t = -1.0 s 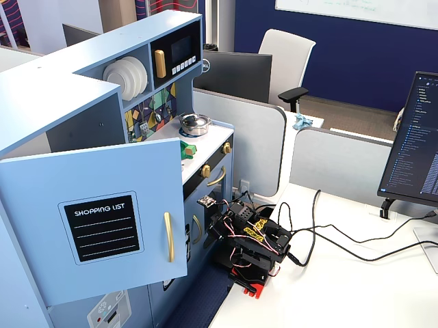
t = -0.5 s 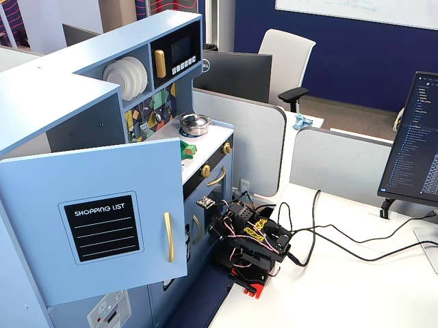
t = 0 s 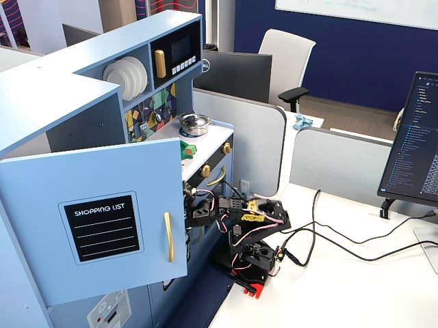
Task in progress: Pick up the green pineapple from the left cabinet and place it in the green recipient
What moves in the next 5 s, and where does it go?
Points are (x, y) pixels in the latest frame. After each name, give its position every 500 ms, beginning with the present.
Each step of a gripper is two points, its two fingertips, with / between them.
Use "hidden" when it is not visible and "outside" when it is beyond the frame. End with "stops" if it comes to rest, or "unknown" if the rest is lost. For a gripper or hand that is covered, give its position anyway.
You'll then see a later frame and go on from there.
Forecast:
green toy pineapple: hidden hidden hidden hidden hidden hidden hidden hidden hidden (159, 127) (140, 133)
black robot gripper: (153, 226)/(154, 220) (144, 230)/(145, 213) (129, 230)/(131, 209) (114, 227)/(116, 207) (103, 226)/(105, 209) (102, 222)/(104, 210) (122, 203)/(125, 193) (142, 185)/(147, 175) (156, 157)/(164, 148) (152, 136)/(162, 127) (136, 140)/(145, 131)

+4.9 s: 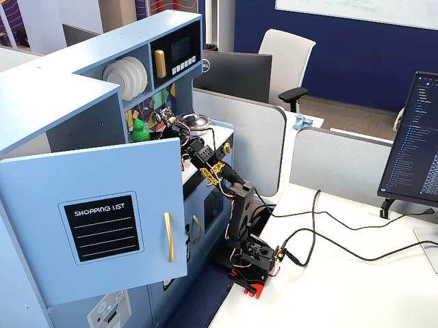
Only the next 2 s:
black robot gripper: (136, 140)/(144, 131) (136, 142)/(152, 128) (179, 187)/(184, 178) (201, 238)/(201, 233) (205, 248)/(204, 245)

